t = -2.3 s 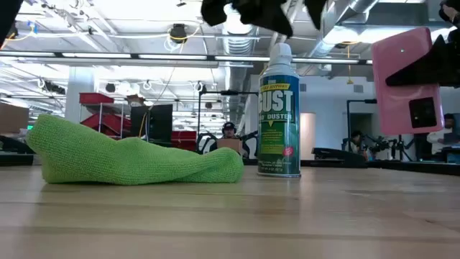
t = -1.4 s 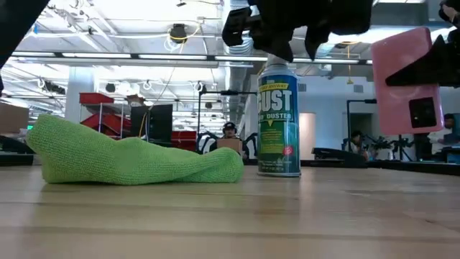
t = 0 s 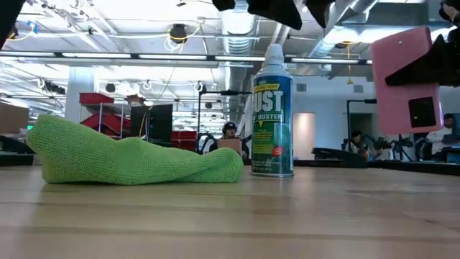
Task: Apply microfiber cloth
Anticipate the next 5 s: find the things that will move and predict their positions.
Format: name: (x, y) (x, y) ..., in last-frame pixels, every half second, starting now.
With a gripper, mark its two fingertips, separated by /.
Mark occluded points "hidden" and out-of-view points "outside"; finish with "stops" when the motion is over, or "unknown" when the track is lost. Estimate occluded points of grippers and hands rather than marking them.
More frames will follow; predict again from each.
air duster spray can: (272, 117) (267, 117) (263, 117) stops
left gripper: (299, 30)/(321, 30) (272, 43)/(293, 43) (254, 46)/(275, 46) (251, 37)/(273, 35) outside outside outside outside outside outside (305, 28)/(316, 14)

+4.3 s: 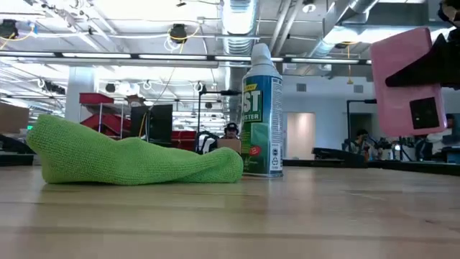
air duster spray can: (262, 117) (262, 117) (262, 117) (262, 117) (262, 117) (262, 117) (262, 117) (262, 117) (255, 115) (252, 116) (249, 116)
phone in pink case: (408, 83) (406, 84) (404, 84) (402, 83) (401, 83) (401, 83) (399, 83) (397, 83) (397, 83) (385, 90) (373, 96)
left gripper: outside outside (299, 41)/(309, 32) (270, 50)/(265, 53) (258, 37)/(254, 40) (285, 28)/(278, 33) (248, 63)/(243, 65) (280, 28)/(272, 33) (270, 63)/(262, 67) (250, 42)/(244, 45) (231, 21)/(226, 23)
right gripper: (386, 83)/(388, 86) (384, 83)/(386, 86) (382, 83)/(384, 86) (380, 82)/(382, 85) (379, 83)/(382, 86) (379, 82)/(382, 85) (378, 83)/(380, 86) (377, 83)/(379, 86) (377, 83)/(379, 86) (366, 90)/(368, 92) (355, 97)/(358, 97)

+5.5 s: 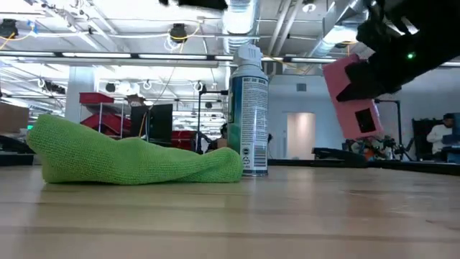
phone in pink case: (353, 97) (347, 95) (345, 88) (345, 82) (347, 85) (350, 87) (352, 88) (351, 86) (351, 87) (352, 90) (353, 91)
left gripper: (227, 7)/(223, 9) outside outside (235, 32)/(232, 33) (247, 43)/(244, 43) (257, 44)/(254, 45) (263, 45)/(260, 46) (268, 49)/(265, 49) (269, 49)/(266, 50) (263, 55)/(268, 53) (271, 53)/(270, 53)
right gripper: (336, 99)/(339, 98) (331, 97)/(334, 95) (330, 89)/(332, 88) (330, 82)/(332, 82) (333, 85)/(334, 84) (337, 88)/(338, 87) (339, 89)/(339, 88) (336, 87)/(337, 86) (337, 89)/(338, 88) (338, 92)/(339, 90) (340, 93)/(340, 91)

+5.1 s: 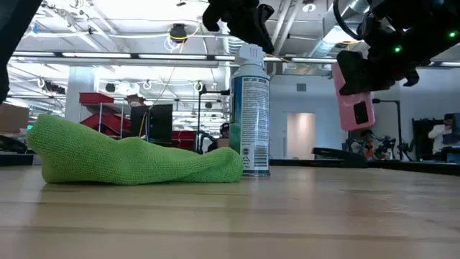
phone in pink case: (353, 91) (353, 91) (353, 91) (352, 91) (353, 91) (355, 90) (356, 89) (356, 89) (359, 87) (365, 88) (373, 89)
left gripper: (273, 52)/(270, 53) (271, 51)/(269, 53) (269, 52)/(267, 53) (269, 51)/(266, 52) (268, 52)/(267, 54) (265, 55)/(268, 60) (262, 59)/(268, 65) (276, 50)/(273, 51) (278, 42)/(275, 44) outside outside
right gripper: (340, 93)/(341, 91) (340, 93)/(340, 92) (339, 94)/(340, 92) (339, 94)/(340, 92) (339, 93)/(340, 91) (341, 92)/(341, 90) (342, 91)/(343, 89) (342, 91)/(343, 89) (344, 89)/(345, 87) (350, 89)/(351, 88) (357, 91)/(358, 90)

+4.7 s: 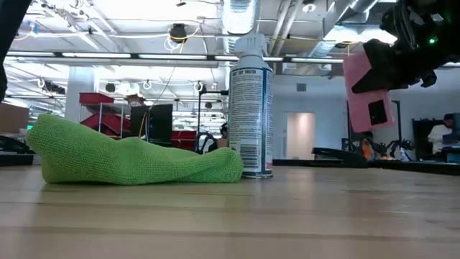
air duster spray can: (251, 112) (251, 112) (251, 112) (251, 112) (244, 114) (228, 119) (220, 121) stops
phone in pink case: (368, 89) (376, 89) (378, 88) (380, 87) (381, 86) (379, 94) (375, 108) (375, 111) (374, 111) (372, 110) (359, 106)
left gripper: outside outside outside (241, 84)/(233, 88) (269, 113)/(252, 115) (251, 122)/(228, 123) (241, 119)/(219, 119) outside (225, 87)/(218, 89) (229, 98)/(225, 100) (243, 100)/(238, 102)
right gripper: (352, 90)/(354, 89) (360, 91)/(362, 91) (361, 89)/(363, 89) (363, 87)/(365, 87) (362, 85)/(365, 86) (360, 93)/(362, 94) (358, 109)/(360, 108) (357, 111)/(359, 111) (356, 110)/(358, 110) (353, 109)/(355, 109) (342, 105)/(344, 105)

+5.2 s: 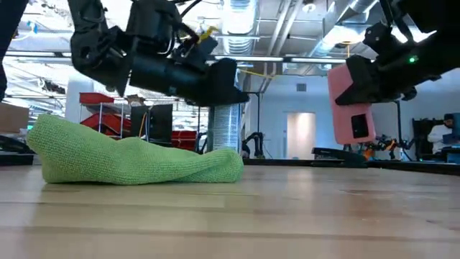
phone in pink case: (351, 103) (341, 103) (333, 105) (329, 109) (328, 112) (328, 112) (327, 110) (318, 106) (310, 104) (305, 104) (303, 101)
left gripper: (249, 99)/(244, 101) (239, 33)/(235, 35) (221, 30)/(218, 31) (224, 57)/(221, 58) (239, 63)/(236, 64) (243, 60)/(240, 61) (244, 68)/(242, 69) (245, 71)/(242, 72) (246, 69)/(243, 70) (248, 65)/(245, 65) (239, 58)/(236, 58)
right gripper: (336, 102)/(338, 102) (326, 102)/(328, 102) (319, 105)/(320, 104) (316, 110)/(318, 109) (315, 113)/(316, 112) (315, 113)/(316, 112) (314, 111)/(315, 109) (305, 107)/(307, 106) (298, 104)/(299, 103) (294, 104)/(295, 103) (292, 101)/(293, 100)

